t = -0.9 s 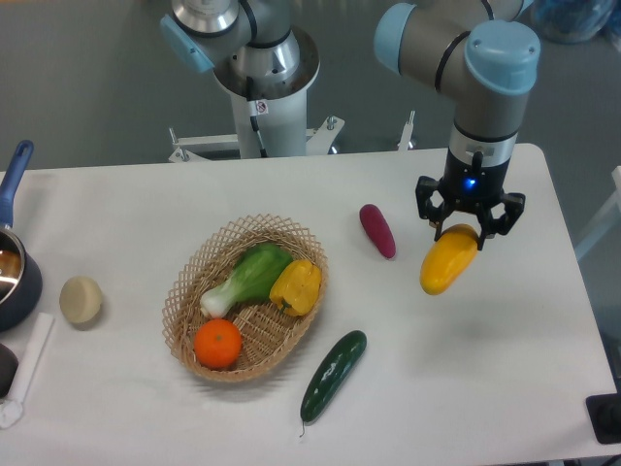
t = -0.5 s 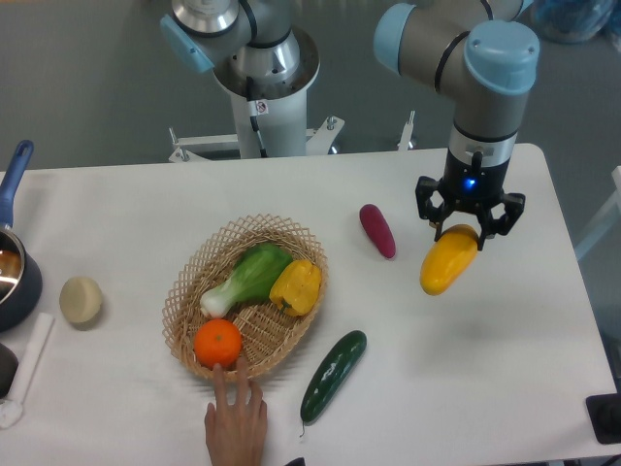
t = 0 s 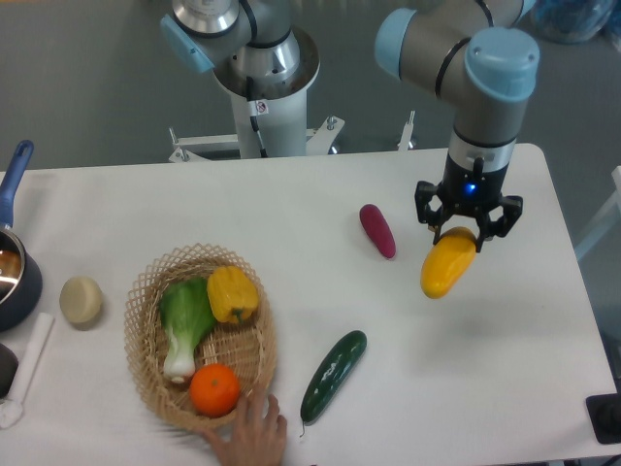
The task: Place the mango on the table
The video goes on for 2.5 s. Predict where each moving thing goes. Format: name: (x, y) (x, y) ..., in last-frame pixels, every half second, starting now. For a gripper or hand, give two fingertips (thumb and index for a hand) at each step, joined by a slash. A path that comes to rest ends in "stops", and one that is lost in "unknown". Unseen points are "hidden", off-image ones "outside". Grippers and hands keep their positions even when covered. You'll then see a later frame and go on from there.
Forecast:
yellow mango: (448, 262) (450, 288) (463, 309) (464, 326) (458, 332) (452, 331)
wicker basket: (201, 337) (205, 304) stops
green bok choy: (185, 324) (185, 298) stops
yellow bell pepper: (233, 294) (225, 260) stops
orange fruit: (214, 389) (234, 340) stops
human hand: (205, 432)/(242, 398) (230, 392)/(242, 361) outside outside outside outside
gripper: (476, 246)/(440, 239) (472, 275)/(439, 269) (486, 291)/(454, 290) (484, 308)/(452, 307) (490, 310)/(444, 309) (522, 308)/(464, 306)

